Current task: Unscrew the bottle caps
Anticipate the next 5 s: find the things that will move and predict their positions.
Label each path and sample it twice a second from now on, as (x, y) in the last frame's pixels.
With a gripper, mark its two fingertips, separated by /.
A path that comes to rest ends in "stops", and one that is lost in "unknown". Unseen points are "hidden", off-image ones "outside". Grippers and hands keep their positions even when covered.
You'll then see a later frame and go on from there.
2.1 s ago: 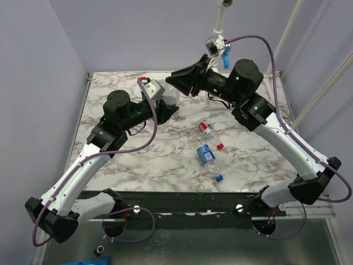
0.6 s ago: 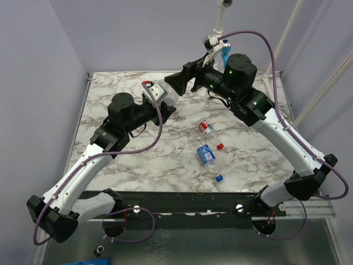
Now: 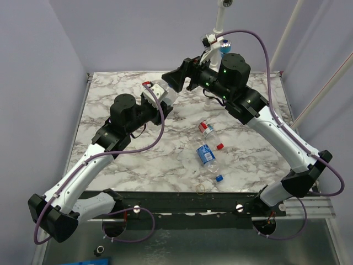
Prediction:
clear water bottle with blue label: (167, 97) (165, 97) (172, 112) (175, 118) (171, 105) (169, 97) (171, 104) (174, 114) (176, 125) (170, 99) (170, 103)
blue bottle cap: (172, 85) hidden hidden (184, 99) (179, 90) (175, 84) (179, 87) (184, 93) (187, 105) (177, 87) hidden
robot's left gripper: (166, 101)/(172, 107) (164, 100)/(171, 106) (177, 111)/(181, 118) (186, 125)/(187, 133) (174, 103)/(179, 110) (169, 98)/(175, 105) (169, 98)/(175, 105) (180, 111)/(184, 120) (184, 125)/(186, 134) (169, 101)/(175, 108) (167, 97)/(173, 104)
robot's right gripper: (162, 76)/(177, 69) (163, 79)/(168, 76) (168, 92)/(170, 87) (182, 117)/(178, 98) (174, 77)/(186, 65) (170, 79)/(181, 72) (171, 79)/(174, 77) (179, 98)/(179, 92) (182, 117)/(180, 93) (171, 78)/(184, 66) (169, 78)/(176, 74)

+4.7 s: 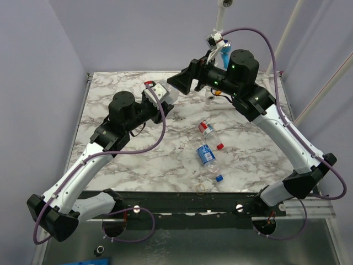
clear water bottle with blue label: (168, 97) (171, 108) (174, 119) (175, 125) (172, 111) (170, 107) (170, 112) (161, 116) (152, 114) (147, 110) (144, 104)
blue bottle cap: hidden hidden hidden (191, 117) (196, 155) (198, 166) stops
robot's left gripper: (167, 98)/(173, 105) (167, 98)/(173, 104) (178, 110)/(182, 119) (184, 126)/(185, 135) (175, 107)/(180, 114) (173, 104)/(179, 111) (154, 107)/(171, 122) (126, 104)/(148, 114) (111, 98)/(136, 103) (113, 100)/(138, 105) (116, 100)/(141, 106)
robot's right gripper: (168, 80)/(181, 72) (170, 78)/(172, 77) (176, 94)/(178, 89) (182, 113)/(181, 95) (173, 87)/(184, 72) (173, 90)/(175, 87) (174, 94)/(177, 90) (162, 106)/(165, 102) (144, 104)/(147, 101) (142, 107)/(149, 99) (142, 107)/(151, 96)

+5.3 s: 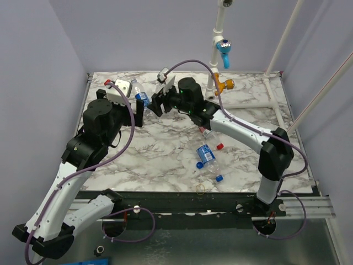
clear Pepsi bottle with blue label: (206, 155) (206, 155) (206, 155) (206, 156) (198, 144) (179, 128) (167, 127) (164, 131) (163, 132) (159, 124) (153, 105)
blue bottle cap: (219, 178) (219, 178) (219, 179) (217, 180) (210, 171) (198, 156) (189, 152) (187, 154) (186, 153) (184, 128) (174, 85)
robot's left gripper: (118, 100)/(143, 107) (133, 108)/(154, 119) (143, 115)/(161, 129) (145, 117)/(162, 131) (150, 117)/(164, 135) (156, 119)/(158, 142) (162, 123)/(160, 135) (165, 123)/(160, 134) (164, 125)/(161, 131) (157, 121)/(158, 129) (151, 102)/(158, 109)
robot's right gripper: (147, 106)/(157, 96) (185, 144)/(202, 137) (198, 161)/(216, 158) (201, 160)/(217, 159) (199, 151)/(210, 150) (174, 132)/(182, 127) (163, 136)/(169, 131) (161, 138)/(167, 132) (158, 139)/(165, 132) (164, 110)/(178, 98) (164, 88)/(179, 77)

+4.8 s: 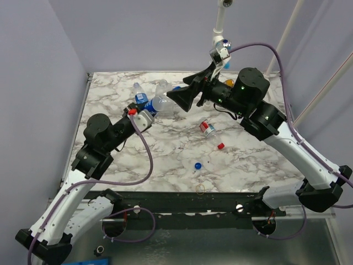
clear Pepsi bottle with blue label: (153, 106) (154, 103) (154, 104) (154, 106) (156, 109) (157, 110) (157, 110) (158, 111) (160, 117) (158, 112) (152, 100)
blue bottle cap: (176, 89) (169, 76) (166, 77) (161, 83) (161, 85) (160, 87) (159, 89) hidden (165, 94) hidden hidden
robot's left gripper: (150, 103)/(157, 111) (152, 103)/(160, 109) (149, 100)/(166, 115) (158, 104)/(170, 115) (161, 108)/(169, 115) (161, 110)/(168, 117) (160, 109)/(168, 116) (160, 109)/(168, 115) (170, 117)/(175, 126) (163, 110)/(169, 118) (153, 101)/(161, 107)
robot's right gripper: (168, 92)/(183, 79) (162, 78)/(174, 71) (160, 77)/(164, 75) (155, 87)/(158, 83) (154, 89)/(157, 85) (152, 88)/(159, 81) (150, 83)/(157, 78) (148, 86)/(151, 83) (154, 99)/(154, 93) (146, 90)/(157, 75) (142, 79)/(157, 70)

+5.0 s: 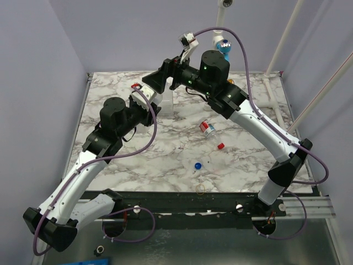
clear Pepsi bottle with blue label: (152, 100) (151, 99) (152, 99) (159, 105) (166, 122) (164, 111) (160, 103) (159, 105) (162, 106) (169, 121) (167, 115)
blue bottle cap: hidden hidden (156, 82) (162, 86) (172, 98) (169, 90) (165, 79) hidden (167, 79) (177, 93) hidden
robot's left gripper: (153, 101)/(161, 107) (150, 99)/(158, 104) (152, 100)/(160, 105) (159, 104)/(167, 110) (178, 122)/(180, 130) (173, 111)/(177, 119) (164, 100)/(171, 106) (161, 100)/(174, 112) (165, 109)/(171, 115) (178, 123)/(180, 130) (176, 121)/(178, 128)
robot's right gripper: (142, 79)/(157, 70) (146, 82)/(161, 76) (148, 75)/(155, 72) (153, 78)/(157, 75) (166, 100)/(166, 93) (164, 87)/(174, 68) (151, 80)/(164, 71) (154, 81)/(159, 77) (157, 82)/(161, 78) (164, 96)/(166, 89) (161, 102)/(169, 78)

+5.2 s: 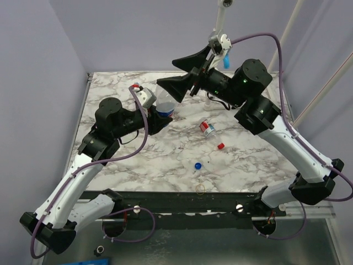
clear Pepsi bottle with blue label: (164, 108) (159, 102) (159, 102) (163, 110) (171, 132) (165, 110) (162, 107) (167, 118) (169, 126) (160, 108) (157, 102)
robot's left gripper: (168, 112)/(172, 118) (160, 105)/(165, 110) (160, 105)/(165, 110) (168, 113)/(172, 119) (179, 134)/(179, 141) (168, 112)/(172, 118) (163, 108)/(167, 113) (175, 124)/(177, 130) (177, 127)/(178, 133) (161, 108)/(166, 113) (158, 105)/(163, 110)
robot's right gripper: (158, 80)/(172, 62) (156, 76)/(168, 69) (157, 76)/(163, 73) (160, 85)/(164, 80) (170, 116)/(169, 100) (160, 80)/(171, 70) (159, 79)/(163, 76) (166, 100)/(168, 93) (164, 103)/(172, 80) (157, 80)/(172, 70) (157, 80)/(164, 76)

